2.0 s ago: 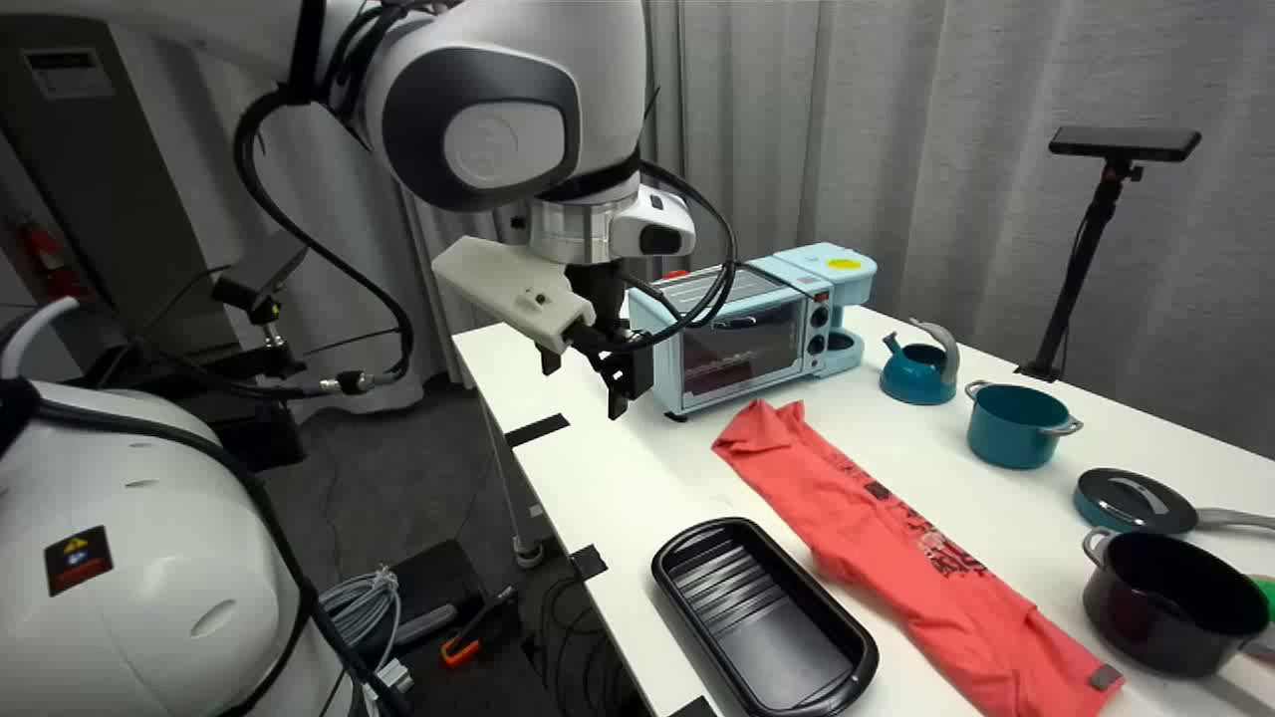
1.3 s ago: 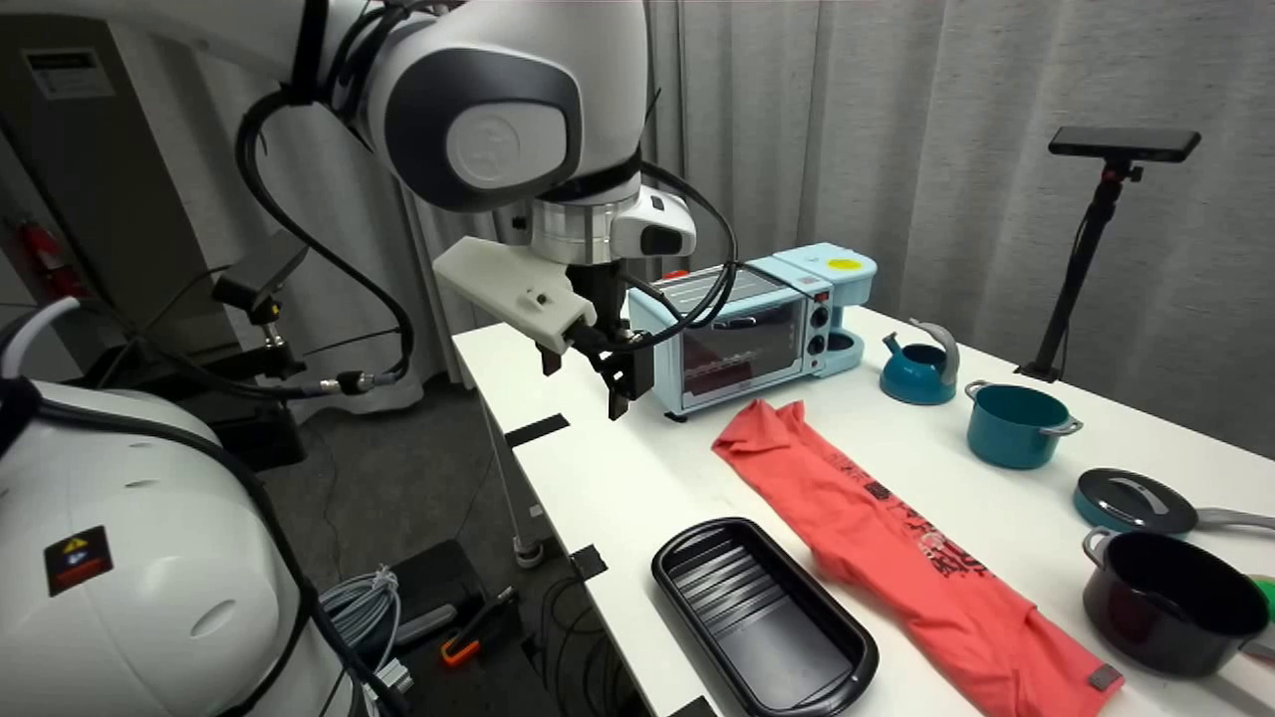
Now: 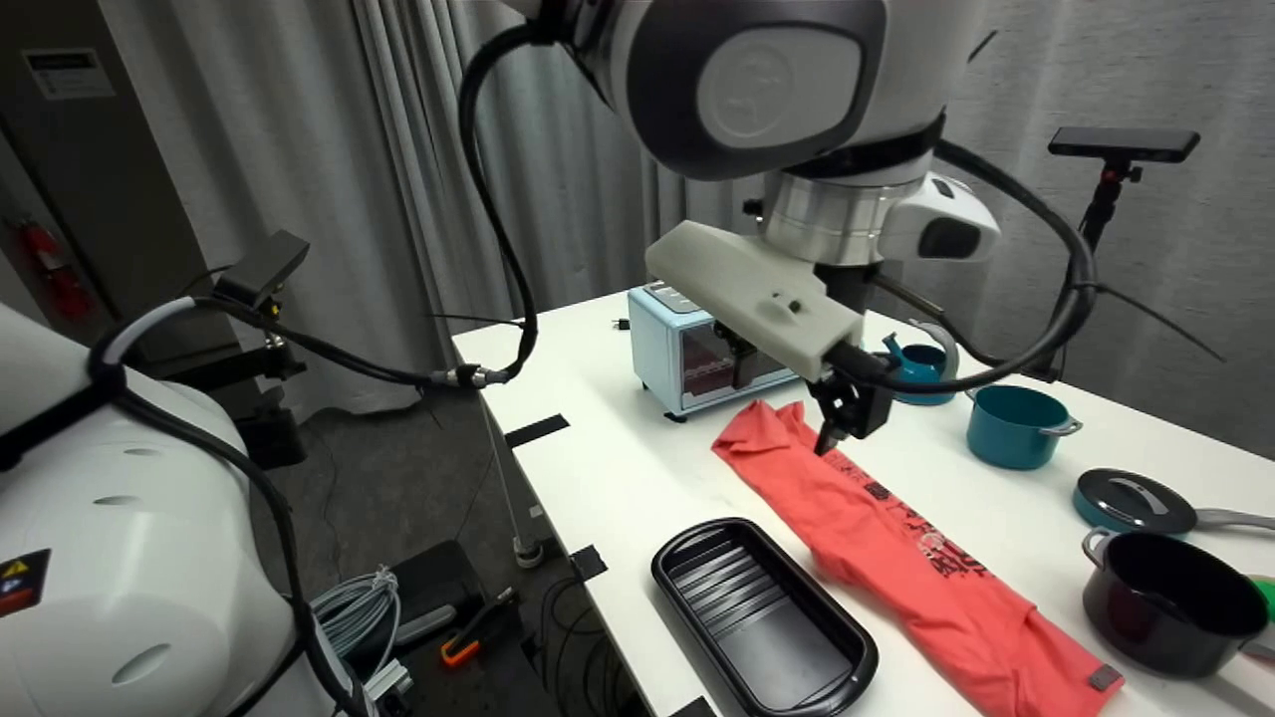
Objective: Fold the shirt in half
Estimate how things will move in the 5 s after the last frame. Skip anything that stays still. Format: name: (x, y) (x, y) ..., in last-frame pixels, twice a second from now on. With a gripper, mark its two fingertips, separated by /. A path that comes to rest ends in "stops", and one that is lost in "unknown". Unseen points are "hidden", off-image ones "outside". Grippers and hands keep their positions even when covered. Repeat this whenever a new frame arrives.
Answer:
red shirt: (912, 566) (912, 566) (912, 566) (912, 566) (912, 566) (912, 566) (912, 566) (912, 566) (916, 568) (923, 572) (954, 585)
gripper: (824, 449)/(747, 390) (958, 514)/(866, 445) (1072, 587)/(968, 502) (1088, 592)/(982, 507) (1065, 595)/(968, 514) (1082, 645)/(991, 563) (1117, 712)/(1030, 622) outside/(1048, 684) outside/(1053, 686) outside/(1067, 699) (1096, 710)/(1096, 710)

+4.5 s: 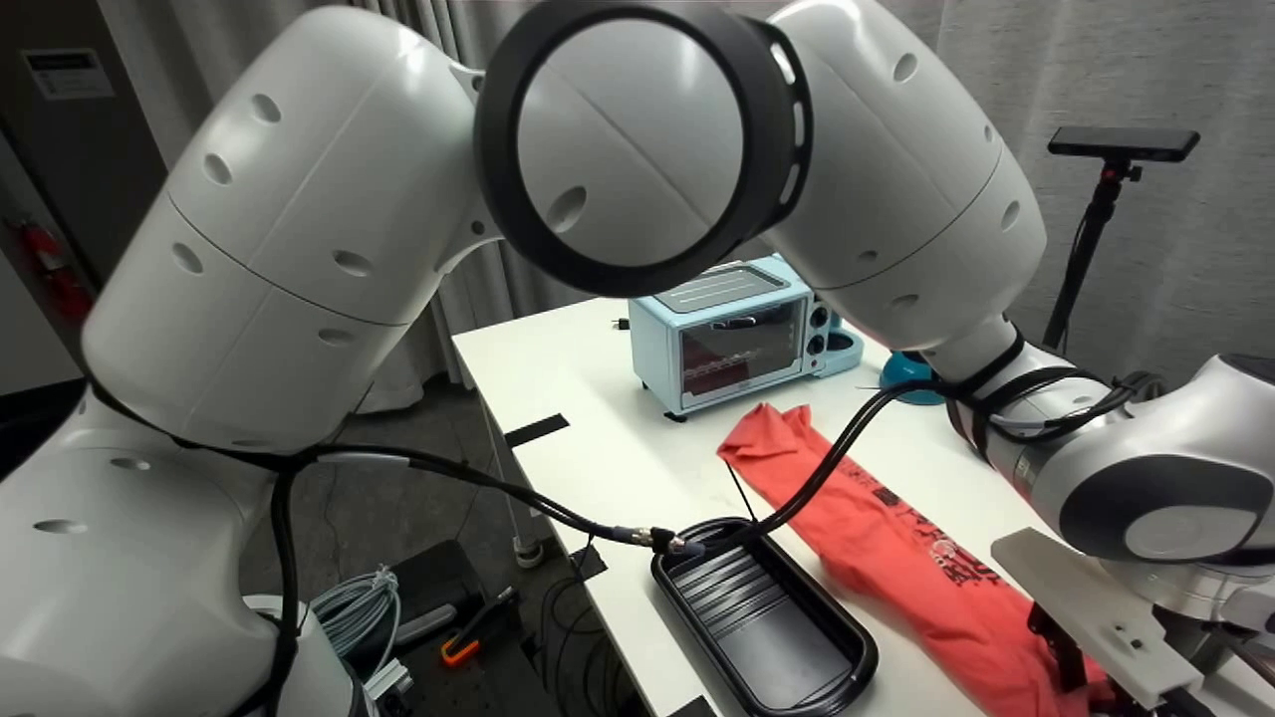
red shirt: (920, 572) (952, 584) (983, 597) (965, 575) (914, 530) (868, 492) (851, 491) (849, 508) stops
gripper: outside/(1066, 699) (1091, 708)/(1091, 708) (1187, 695)/(1187, 695) (1100, 581)/(1100, 581) (933, 466)/(933, 466) (846, 403)/(846, 403) (805, 383)/(802, 379) (806, 378)/(776, 347) (838, 372)/(788, 325) (879, 370)/(820, 321) (890, 367)/(821, 317)

